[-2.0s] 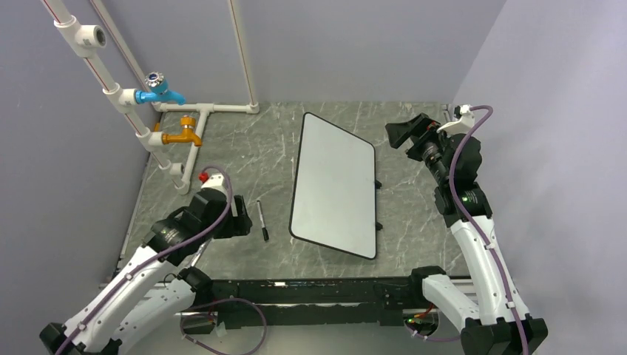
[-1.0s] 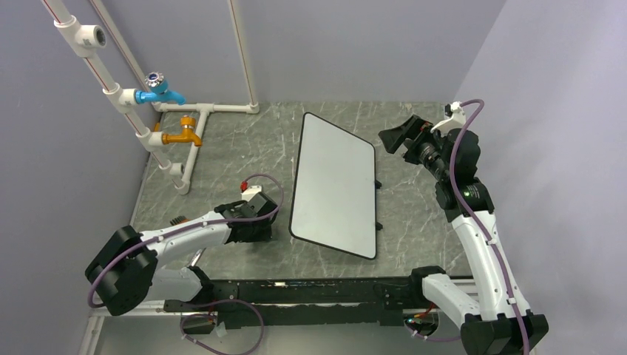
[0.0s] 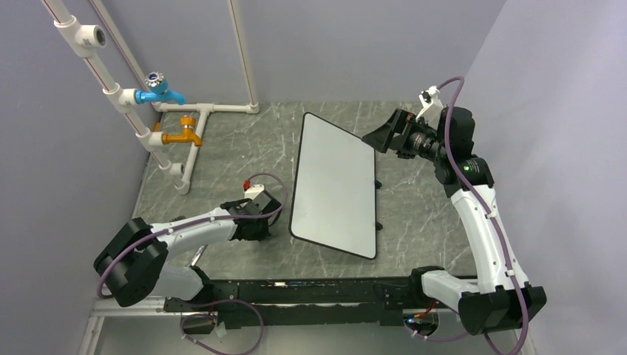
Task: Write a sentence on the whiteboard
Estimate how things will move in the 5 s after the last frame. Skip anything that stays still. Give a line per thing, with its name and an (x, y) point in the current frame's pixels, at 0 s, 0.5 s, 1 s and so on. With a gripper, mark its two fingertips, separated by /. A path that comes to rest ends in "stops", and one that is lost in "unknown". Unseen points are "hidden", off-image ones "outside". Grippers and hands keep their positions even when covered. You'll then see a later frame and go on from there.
white marker pen: hidden (255, 193) (265, 163) (296, 167) (310, 170) (311, 170) (311, 170) (312, 169) hidden hidden hidden
black marker cap: hidden hidden (258, 183) (281, 183) (292, 183) (291, 183) (291, 182) (292, 180) hidden hidden hidden
robot's left gripper: (261, 234)/(261, 234) (255, 212)/(255, 212) (259, 188)/(259, 188) (281, 187)/(281, 187) (291, 186)/(291, 186) (292, 185)/(292, 187) (280, 175)/(289, 194) (293, 182)/(293, 183) stops
robot's right gripper: (364, 137)/(384, 142) (361, 134)/(379, 139) (339, 146)/(352, 147) (321, 164)/(329, 160) (308, 171)/(313, 168) (306, 175)/(307, 174) stops

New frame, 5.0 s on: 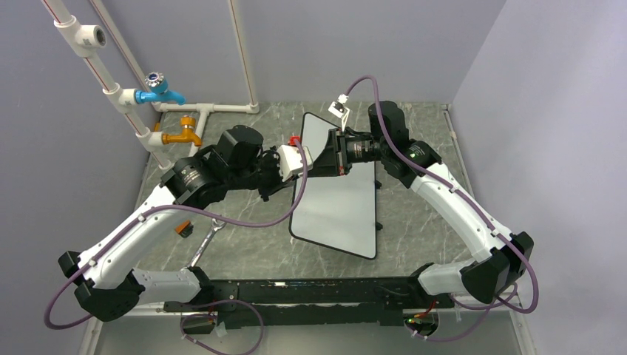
white marker pen: hidden hidden hidden hidden hidden hidden (339, 160) (342, 165) (344, 166) (346, 168) (349, 167)
robot's left gripper: (294, 181)/(294, 183) (293, 181)/(293, 182) (294, 183)/(294, 184) (292, 184)/(293, 185) (291, 184)/(291, 186) (294, 181)/(295, 183) (276, 184)/(276, 185) (249, 198)/(250, 198) (237, 219)/(238, 219) (230, 229)/(236, 227) (223, 220)/(241, 214)
robot's right gripper: (305, 174)/(306, 174) (303, 172)/(305, 172) (302, 169)/(304, 169) (301, 176)/(304, 175) (301, 175)/(302, 175) (308, 172)/(309, 172) (335, 161)/(337, 160) (339, 165)/(340, 165) (340, 167)/(341, 167) stops

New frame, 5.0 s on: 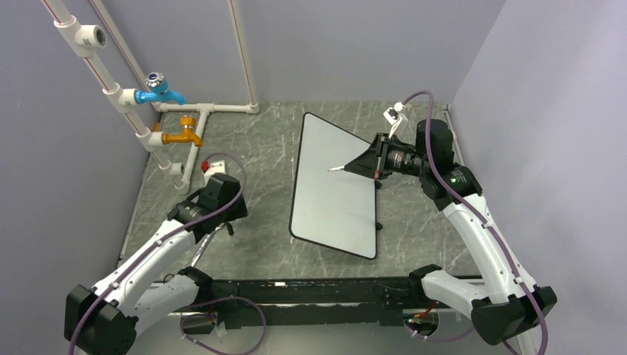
white marker pen: (350, 167) (363, 163) (374, 162) (380, 162) (383, 164) (385, 167) (380, 168) (362, 174) (340, 182) (332, 183) (327, 185)
robot's left gripper: (224, 212)/(243, 208) (252, 166)/(271, 168) (283, 133)/(297, 136) (302, 131)/(309, 131) (318, 128)/(323, 129) (345, 132)/(356, 137) (325, 124)/(342, 130) (290, 157)/(301, 160) (289, 171)/(296, 172) (295, 179)/(299, 179) (300, 186)/(301, 185)
robot's right gripper: (346, 166)/(347, 166) (358, 162)/(360, 162) (368, 162)/(371, 161) (373, 161)/(375, 160) (375, 163)/(377, 162) (377, 165)/(380, 165) (375, 166)/(378, 166) (357, 173)/(359, 172) (333, 182)/(335, 180) (324, 183)/(326, 181) (321, 185)/(323, 183)

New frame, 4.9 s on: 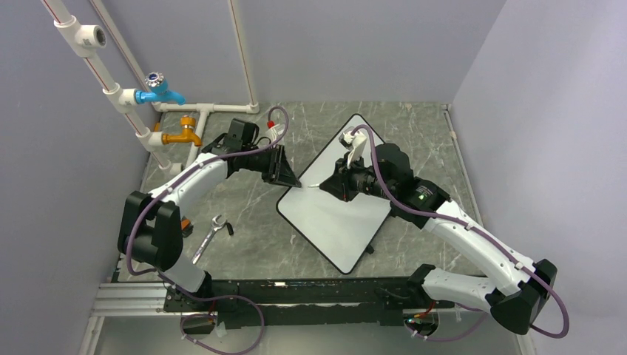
white marker pen: (327, 184) (325, 191) (321, 196) (322, 194) (319, 196) (319, 198) (325, 207) (326, 207) (321, 200) (317, 193) (320, 190)
robot's right gripper: (321, 185)/(323, 183) (318, 190)/(320, 188) (312, 196)/(314, 194) (314, 192)/(316, 190) (310, 195)/(312, 193) (311, 197)/(313, 195) (319, 209)/(321, 207) (316, 201)/(318, 200) (311, 196)/(313, 194) (309, 191)/(311, 189) (313, 188)/(315, 186)

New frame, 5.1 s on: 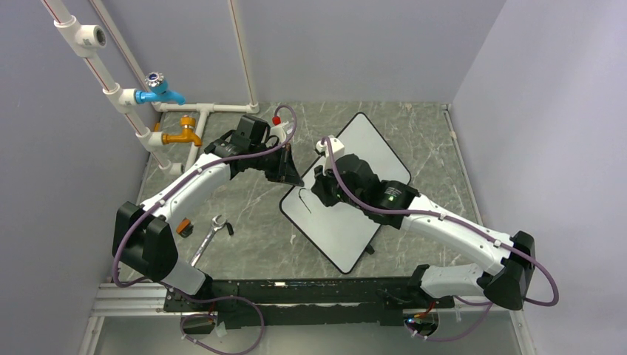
white marker pen: (320, 189) (325, 196) (321, 201) (327, 203) (336, 202) (344, 194) (349, 192) stops
robot's left gripper: (303, 184)/(303, 184) (303, 184)/(303, 184) (303, 184)/(303, 184) (303, 184)/(303, 184) (303, 184)/(303, 184) (304, 182)/(304, 182) (300, 182)/(303, 182) (297, 179)/(307, 180) (297, 152)/(315, 153) (302, 177)/(317, 174) (297, 134)/(317, 135)
robot's right gripper: (314, 188)/(316, 187) (316, 196)/(318, 195) (312, 201)/(315, 199) (317, 202)/(320, 201) (328, 200)/(330, 199) (336, 190)/(338, 189) (343, 188)/(345, 187) stops

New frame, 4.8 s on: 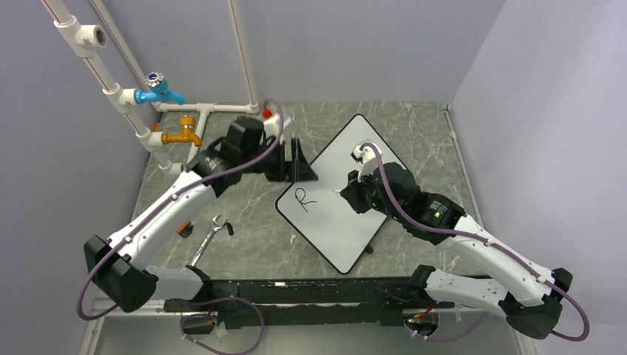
white marker pen: (351, 193) (348, 192) (347, 193) (346, 191) (344, 186) (344, 186) (337, 188) stops
robot's left gripper: (299, 177)/(317, 177) (290, 136)/(309, 133) (288, 152)/(306, 148) (287, 157)/(306, 156) (298, 171)/(310, 171) (306, 176)/(311, 176) stops
robot's right gripper: (343, 192)/(345, 190) (340, 191)/(343, 190) (339, 192)/(341, 190) (339, 189)/(342, 187) (336, 185)/(339, 183) (337, 184)/(340, 183) (331, 188)/(333, 187) (324, 187)/(326, 185) (322, 186)/(324, 184) (323, 188)/(325, 187) (329, 197)/(331, 195)

